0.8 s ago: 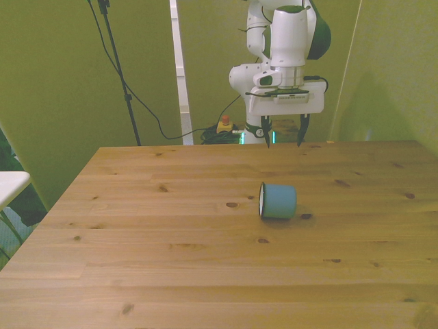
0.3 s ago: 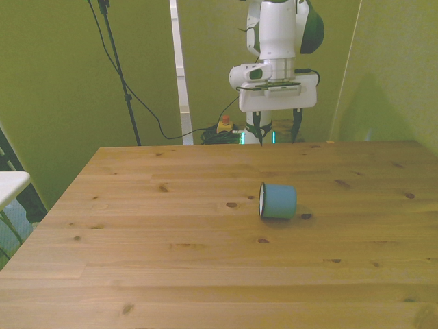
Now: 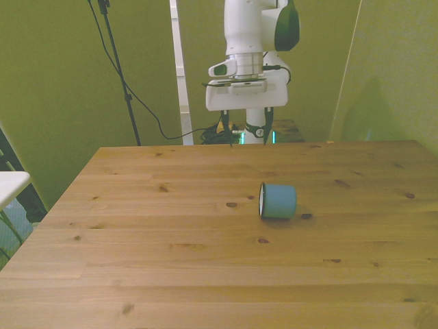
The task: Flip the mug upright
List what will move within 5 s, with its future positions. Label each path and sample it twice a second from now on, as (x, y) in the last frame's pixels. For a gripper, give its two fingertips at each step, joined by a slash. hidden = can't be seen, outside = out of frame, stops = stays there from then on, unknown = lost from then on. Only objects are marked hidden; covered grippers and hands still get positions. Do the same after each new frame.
blue enamel mug: (277, 201) (277, 201) (277, 201) (277, 201) (277, 201) (279, 202) (283, 202) (289, 202) (288, 201) (264, 197) (232, 183)
gripper: (231, 144)/(262, 142) (231, 169)/(263, 163) (252, 189)/(283, 177) (264, 196)/(291, 176) (272, 196)/(295, 172) (286, 196)/(305, 170) (291, 197)/(309, 170) (294, 193)/(306, 175) (295, 191)/(301, 183) (286, 190)/(286, 190) (244, 171)/(244, 171)

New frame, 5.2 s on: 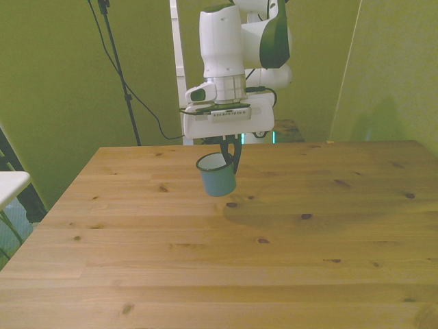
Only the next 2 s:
blue enamel mug: (217, 174) (211, 187) (208, 192) (205, 194) (203, 197)
gripper: (234, 169)/(234, 169) (227, 184)/(227, 184) (223, 193)/(223, 193) (220, 193)/(220, 193) (208, 173)/(224, 173)

